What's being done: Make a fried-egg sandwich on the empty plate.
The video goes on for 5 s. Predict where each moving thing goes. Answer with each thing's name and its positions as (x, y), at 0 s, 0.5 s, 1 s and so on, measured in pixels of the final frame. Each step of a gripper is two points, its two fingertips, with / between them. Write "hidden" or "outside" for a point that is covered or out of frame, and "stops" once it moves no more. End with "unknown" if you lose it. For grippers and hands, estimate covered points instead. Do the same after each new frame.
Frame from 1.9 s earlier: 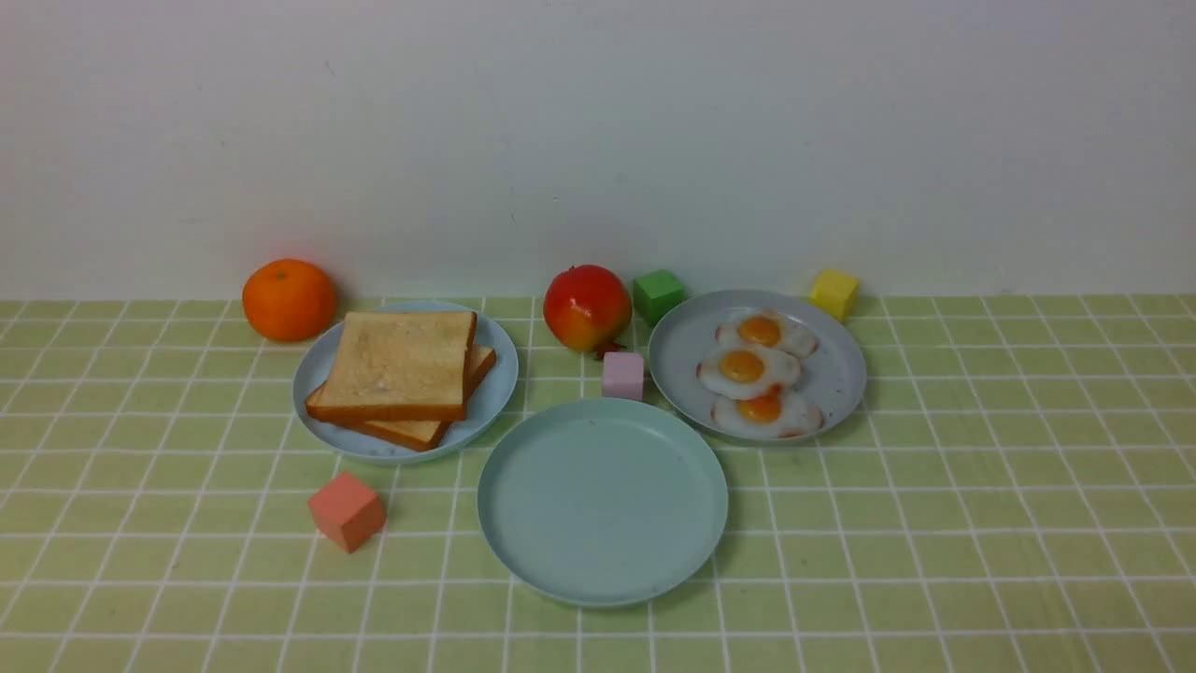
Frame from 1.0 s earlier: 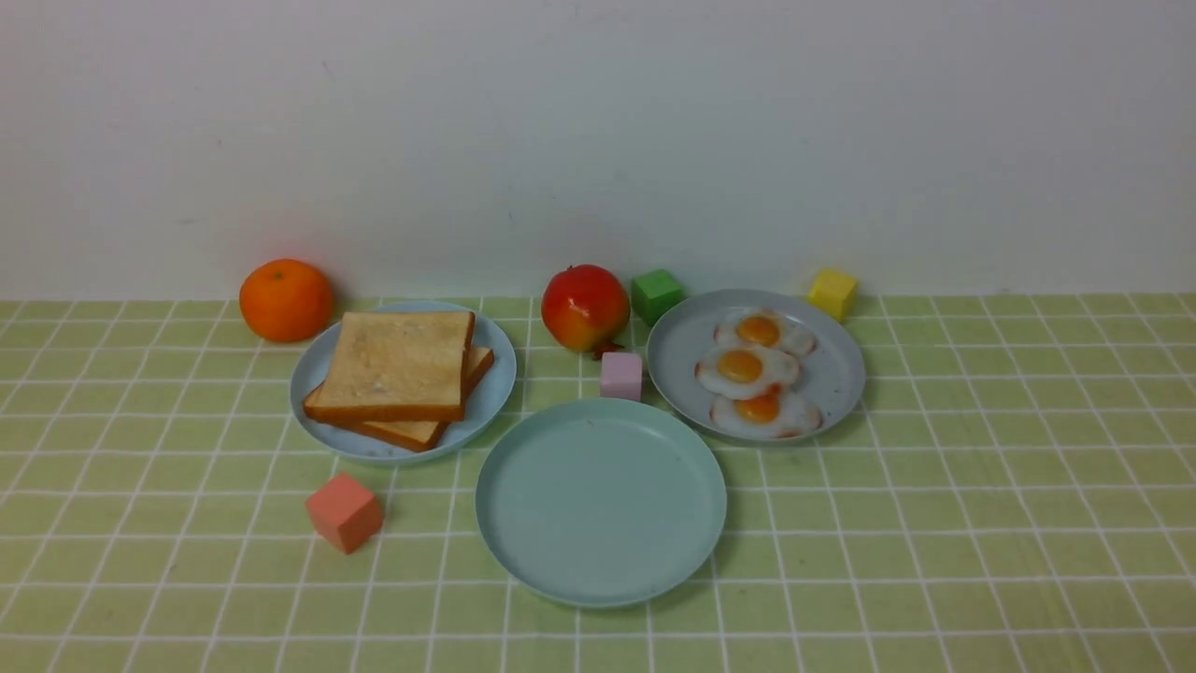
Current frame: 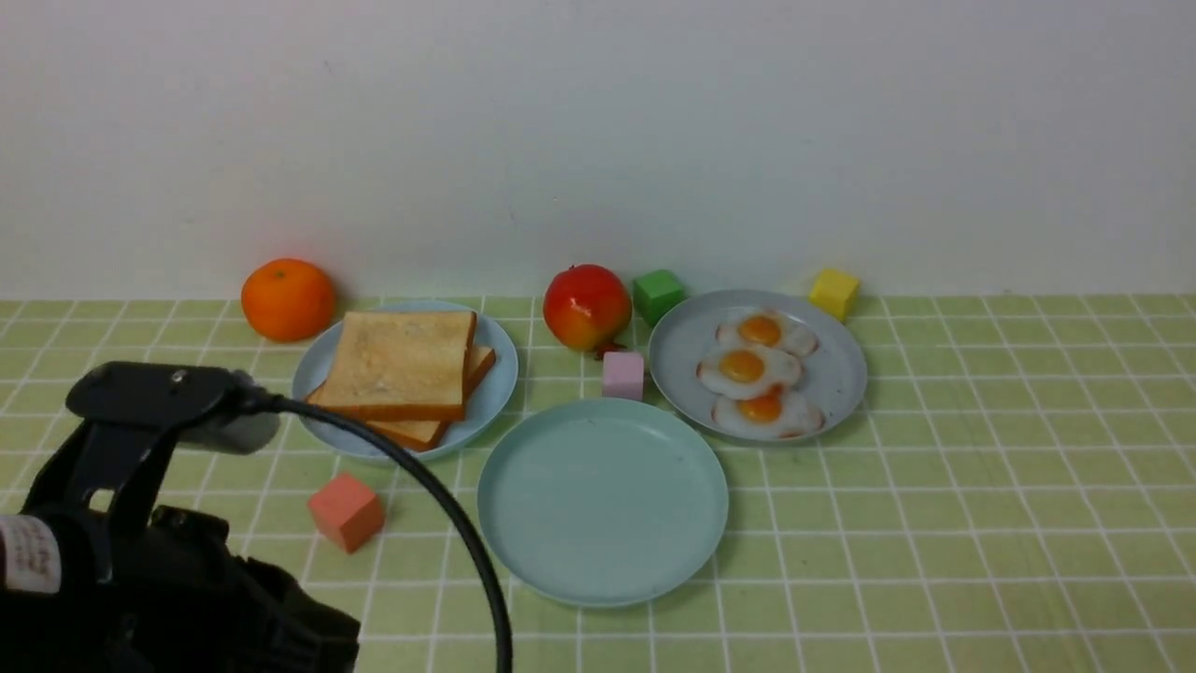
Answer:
toast slice: (394, 366) (394, 366) (394, 366) (390, 364) (384, 361) (377, 357) (555, 423) (579, 484) (591, 498) (598, 507) (598, 507)
robot's left gripper: (338, 641)/(338, 641) (446, 410)/(446, 410) (437, 352)/(441, 352) (414, 328)/(477, 339) (420, 359)/(463, 368) (440, 325)/(445, 326) (630, 398)/(634, 402) (649, 466)/(655, 471) (628, 461)/(672, 492) (549, 254)/(549, 254) (182, 504)/(182, 504)
robot's right gripper: outside outside outside outside outside outside outside outside outside (1048, 450)/(1069, 447) (866, 359)/(909, 370)

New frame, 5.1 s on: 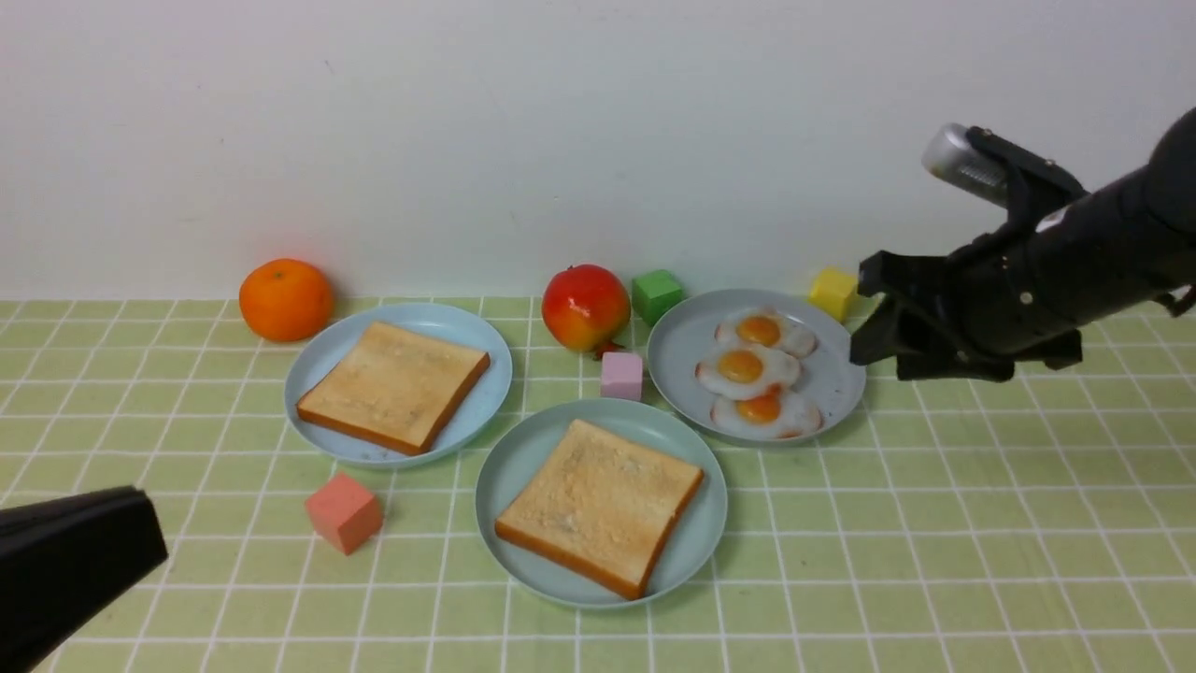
fried egg: (747, 370) (747, 370) (747, 370) (742, 366) (712, 345) (682, 323) (618, 440) (598, 490) stops
robot's left gripper: (158, 518)/(158, 518) (133, 391)/(133, 391) (190, 402)/(190, 402) (192, 403)/(192, 403) (192, 403)/(192, 403) (197, 465)/(198, 466) (196, 484)/(197, 485) (195, 484)/(198, 486) (297, 571)/(302, 574) (446, 433)/(446, 433) (429, 373)/(450, 378)
robot's right gripper: (845, 351)/(887, 366) (792, 356)/(827, 373) (776, 361)/(808, 381) (765, 354)/(794, 375) (765, 346)/(772, 352) (712, 280)/(720, 286) (618, 434)/(627, 439) (630, 443)/(654, 452) (792, 376)/(825, 378) (1023, 352)/(1026, 351) outside

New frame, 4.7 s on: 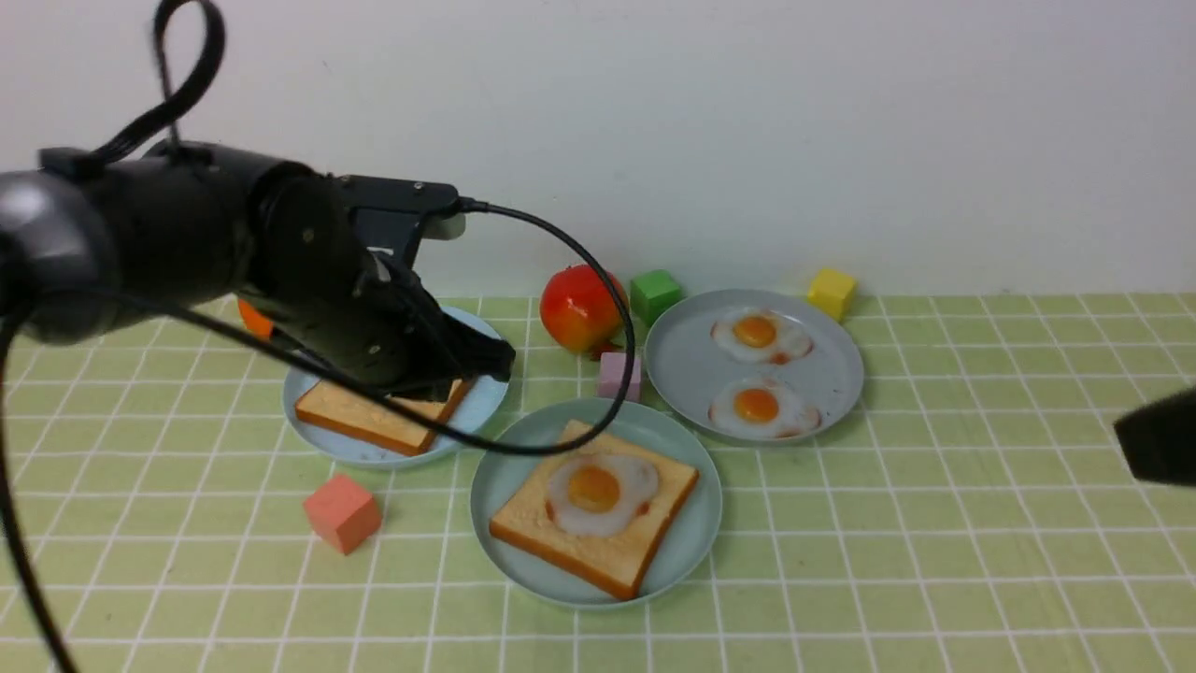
toast slice: (392, 387) (392, 387) (392, 387) (370, 372) (500, 400) (556, 439) (583, 479) stops
robot's left gripper: (446, 389)/(446, 389) (424, 354)/(465, 367) (425, 384)/(468, 401) (427, 370)/(434, 373) (550, 357)/(553, 359) (634, 456)/(637, 459) (639, 475)/(649, 481) (649, 475)/(683, 492) (624, 242)/(624, 242) (231, 483)/(231, 483) (195, 623)/(195, 623)
robot's right gripper: (1118, 432)/(1122, 431) outside outside outside outside outside outside outside outside outside outside

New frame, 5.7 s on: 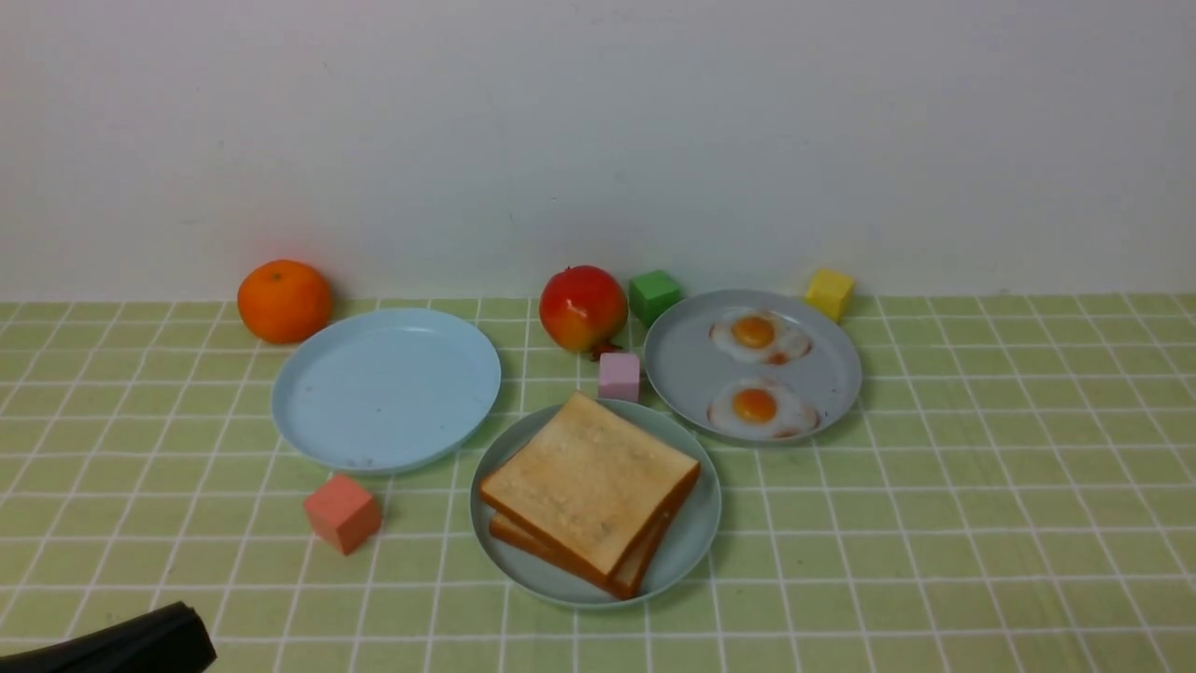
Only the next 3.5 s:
robot's left gripper: (199, 633)/(199, 633) (200, 635)/(200, 636) (199, 635)/(201, 637) (199, 634)/(202, 637) (174, 616)/(178, 620) outside outside outside

